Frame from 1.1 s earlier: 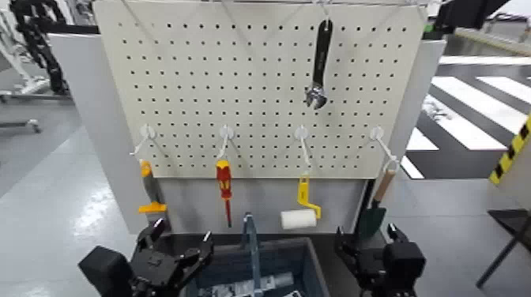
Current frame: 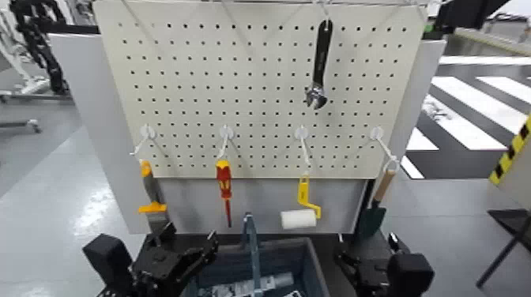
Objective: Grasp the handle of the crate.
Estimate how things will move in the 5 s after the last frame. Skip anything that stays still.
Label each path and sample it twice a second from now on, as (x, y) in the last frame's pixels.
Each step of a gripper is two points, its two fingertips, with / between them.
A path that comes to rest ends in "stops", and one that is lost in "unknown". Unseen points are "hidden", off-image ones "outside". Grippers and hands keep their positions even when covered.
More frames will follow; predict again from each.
blue-gray crate with handle: (254, 272) (254, 272) (254, 272) (254, 272) (254, 272) (254, 272) (254, 272) (254, 272) (255, 272) (261, 274) (267, 275)
left gripper: (169, 224)/(214, 233) (184, 226)/(222, 232) (198, 240)/(227, 236) (216, 252)/(238, 246) (229, 251)/(238, 233) (240, 251)/(244, 229) (253, 248)/(254, 225) (265, 249)/(263, 229) (270, 248)/(269, 238) (275, 253)/(275, 244) (280, 257)/(282, 250)
right gripper: (340, 236)/(392, 235) (337, 243)/(390, 241) (335, 246)/(389, 244) (337, 252)/(392, 251) (339, 258)/(394, 256) (339, 265)/(394, 264) (342, 269)/(398, 267) stops

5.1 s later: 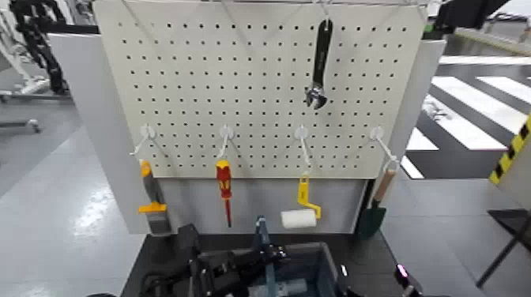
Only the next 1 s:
blue-gray crate with handle: (268, 275) (278, 280) (286, 283)
left gripper: (281, 258)/(284, 251) (292, 264)/(294, 257) (300, 269)/(303, 262)

